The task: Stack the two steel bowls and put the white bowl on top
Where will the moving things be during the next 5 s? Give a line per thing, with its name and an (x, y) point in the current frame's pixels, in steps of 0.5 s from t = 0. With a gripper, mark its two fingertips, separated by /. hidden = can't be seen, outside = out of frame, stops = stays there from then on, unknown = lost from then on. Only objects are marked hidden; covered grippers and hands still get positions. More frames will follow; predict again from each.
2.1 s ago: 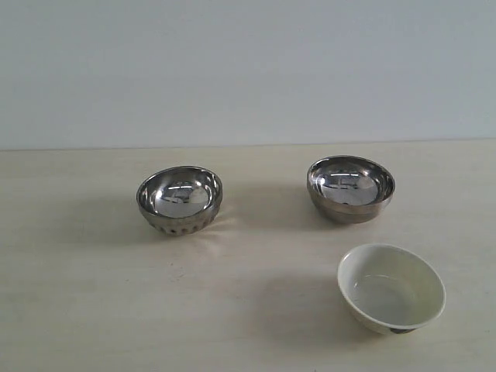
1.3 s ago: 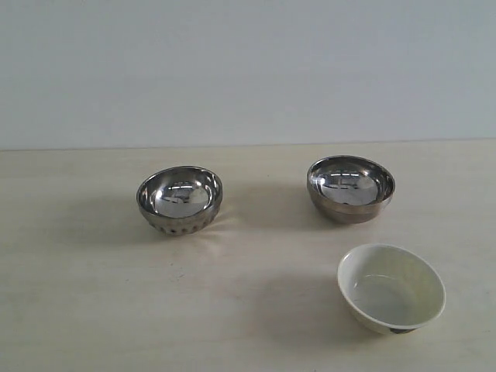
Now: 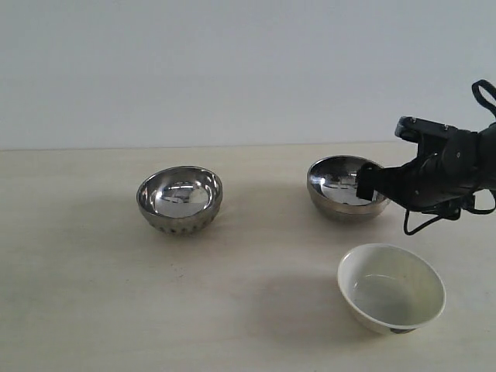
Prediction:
smooth steel bowl: (351, 189) (350, 189) (341, 179) (320, 161) (276, 237) (261, 286) (259, 295) stops
robot's right gripper: (358, 194)/(419, 208) (380, 192)/(397, 197) (375, 182)/(377, 183) (356, 137)/(358, 137) (309, 210)/(311, 210) (294, 253)/(296, 252) (293, 269)/(295, 269) (267, 271)/(313, 255) (220, 158)/(268, 156) (193, 181)/(236, 186) (197, 196)/(213, 198)

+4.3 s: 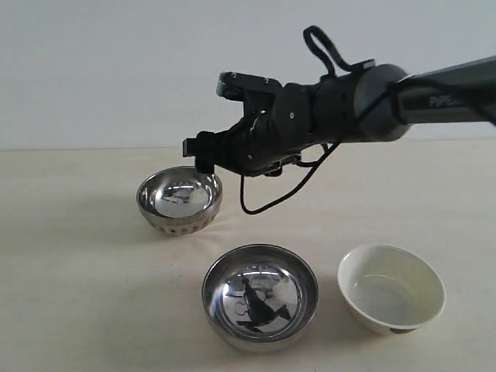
dimpled steel bowl: (180, 200) (180, 200) (167, 202) (161, 158) (209, 214) (248, 266) (255, 274) (262, 283) (262, 287) stops
robot's right gripper: (196, 165)/(241, 167) (189, 199)/(230, 204) (203, 199)/(204, 199) (197, 141)/(198, 141) (268, 191)/(269, 191) (292, 244)/(293, 244) (298, 252)/(299, 252) (286, 248)/(302, 242) (299, 245)/(299, 245) (292, 231)/(292, 231) (358, 221)/(408, 207)

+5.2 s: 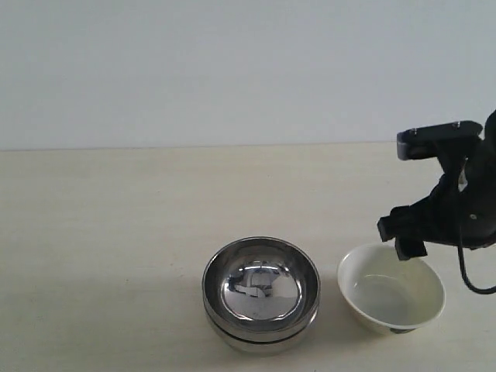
white ceramic bowl: (391, 288) (391, 288) (373, 278) (373, 248) (329, 212) (267, 265) (268, 273) stops
robot's right gripper: (401, 253)/(462, 243) (388, 294)/(437, 283) (401, 282)/(411, 280) (407, 235)/(408, 235) (363, 195)/(363, 195) (299, 247)/(300, 247) (300, 261)/(300, 261) (280, 252)/(307, 248) (281, 226)/(282, 225) (276, 225)/(287, 222) (269, 191)/(288, 186)

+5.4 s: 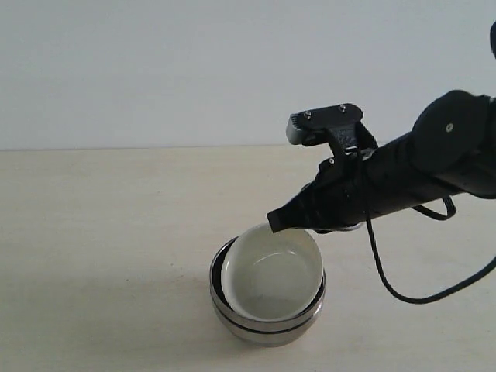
robot's right gripper: (294, 216)/(294, 216) (305, 225)/(305, 225) (304, 238)/(304, 238) (295, 216)/(295, 216) (269, 228)/(269, 228) (267, 213)/(267, 213) (276, 219)/(276, 219) (270, 228)/(270, 228) (268, 205)/(268, 205) (275, 116)/(275, 115) outside

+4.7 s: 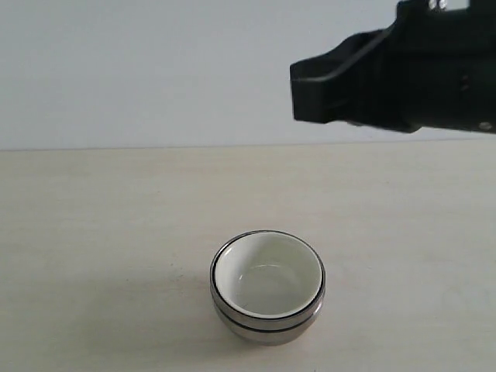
robot's right gripper: (298, 66)/(298, 66) outside outside outside outside outside outside outside outside outside outside

